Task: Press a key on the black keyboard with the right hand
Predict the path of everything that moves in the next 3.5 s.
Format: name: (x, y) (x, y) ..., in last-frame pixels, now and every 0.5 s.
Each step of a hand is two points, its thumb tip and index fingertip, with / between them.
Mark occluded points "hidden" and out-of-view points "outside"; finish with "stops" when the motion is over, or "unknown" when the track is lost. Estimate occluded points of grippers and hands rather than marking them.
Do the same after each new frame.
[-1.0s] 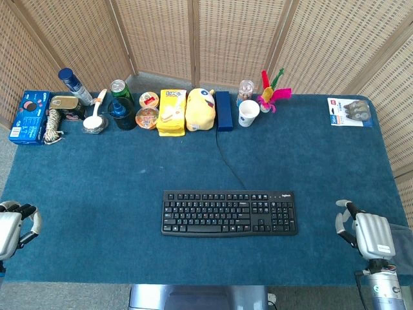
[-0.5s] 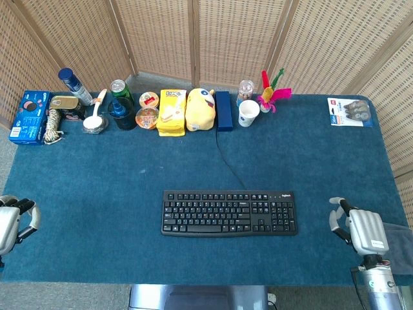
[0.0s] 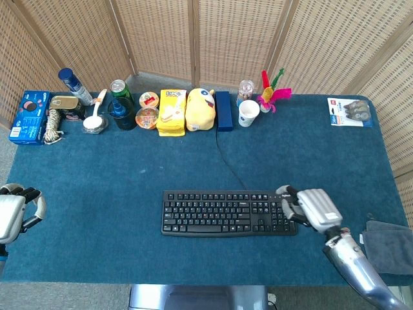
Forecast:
left robot hand: (41, 197)/(35, 201) (43, 198)/(37, 203) (46, 197)/(40, 203) (47, 197)/(41, 203) (45, 198)/(40, 203) (43, 200)/(38, 205) (40, 209)/(36, 214) (39, 220)/(35, 226)
right robot hand: (284, 200)/(277, 192) (255, 200)/(252, 200) (256, 200)/(255, 198) (258, 199)/(258, 199) (259, 199)/(259, 198) (263, 196)/(263, 195) (289, 190)/(285, 188) (327, 206)/(322, 197)

